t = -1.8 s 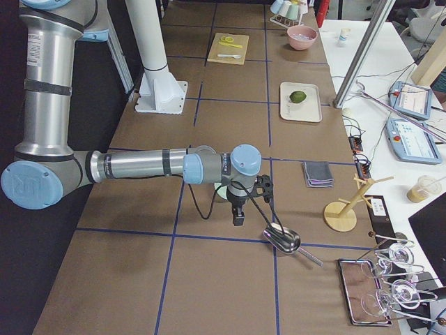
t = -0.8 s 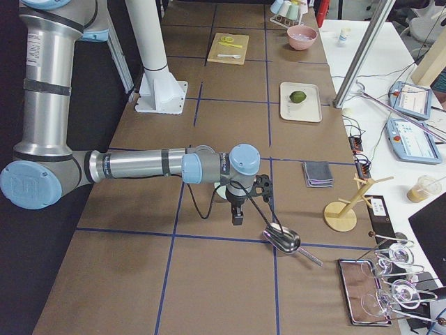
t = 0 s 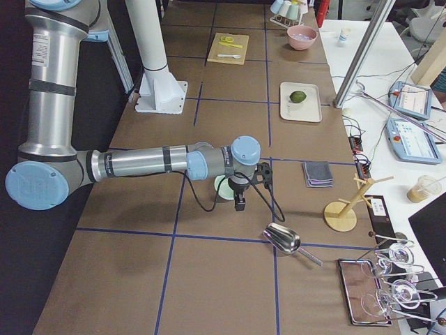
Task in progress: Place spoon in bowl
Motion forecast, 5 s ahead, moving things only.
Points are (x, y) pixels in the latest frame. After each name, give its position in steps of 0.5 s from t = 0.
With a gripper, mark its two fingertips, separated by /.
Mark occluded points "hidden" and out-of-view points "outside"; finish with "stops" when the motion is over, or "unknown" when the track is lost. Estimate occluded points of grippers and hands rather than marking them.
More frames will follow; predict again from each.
light green bowl: (227, 188) (227, 188) (227, 188) hidden hidden hidden (241, 96) (240, 95) (240, 94) (240, 95) hidden
robot's left gripper: outside outside outside outside outside outside outside outside outside (244, 2)/(242, 7) (243, 25)/(241, 30)
robot's right gripper: (235, 184)/(238, 206) (236, 180)/(238, 200) (235, 188)/(237, 208) (233, 191)/(235, 206) (230, 195)/(231, 197) (239, 156)/(239, 157) (239, 112)/(238, 113) (237, 102)/(237, 103) (238, 102)/(238, 103) (238, 101)/(237, 105) (248, 95)/(245, 105)

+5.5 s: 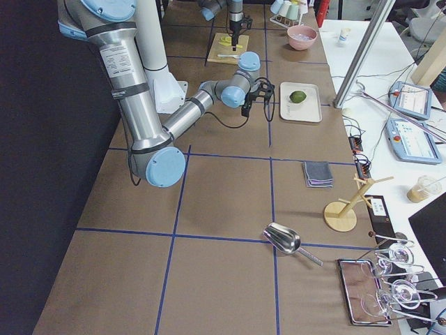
white spoon: (230, 56) (230, 56) (230, 56) (230, 56) (230, 57) (230, 58) (231, 71) (232, 80) (234, 87) (234, 89) (234, 91)
robot's left gripper: (236, 45)/(234, 51) (233, 50)/(230, 56) (231, 53)/(229, 58) (229, 55)/(228, 59) (228, 57)/(228, 58) (230, 59)/(229, 60) (232, 73)/(231, 74) (236, 87)/(235, 88) (236, 88)/(235, 89) (238, 86)/(235, 90) (248, 67)/(244, 74)
robot's right gripper: (253, 101)/(247, 116) (253, 105)/(247, 120) (252, 106)/(246, 121) (252, 107)/(246, 122) (252, 107)/(246, 122) (252, 108)/(246, 123) (253, 116)/(248, 131) (253, 122)/(249, 138) (253, 123)/(249, 139) (252, 123)/(249, 139) (252, 126)/(249, 142)

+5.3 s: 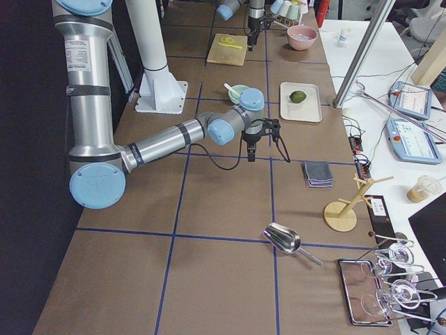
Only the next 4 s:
robot's left gripper: (254, 46)/(250, 51) (258, 9)/(253, 14) outside outside outside outside outside stops
robot's right gripper: (252, 142)/(252, 160) (247, 173)/(250, 193) (234, 196)/(238, 219) (232, 200)/(235, 224) (231, 202)/(234, 225) (233, 203)/(235, 226) (233, 204)/(235, 228) (235, 203)/(237, 226) (237, 203)/(239, 227)

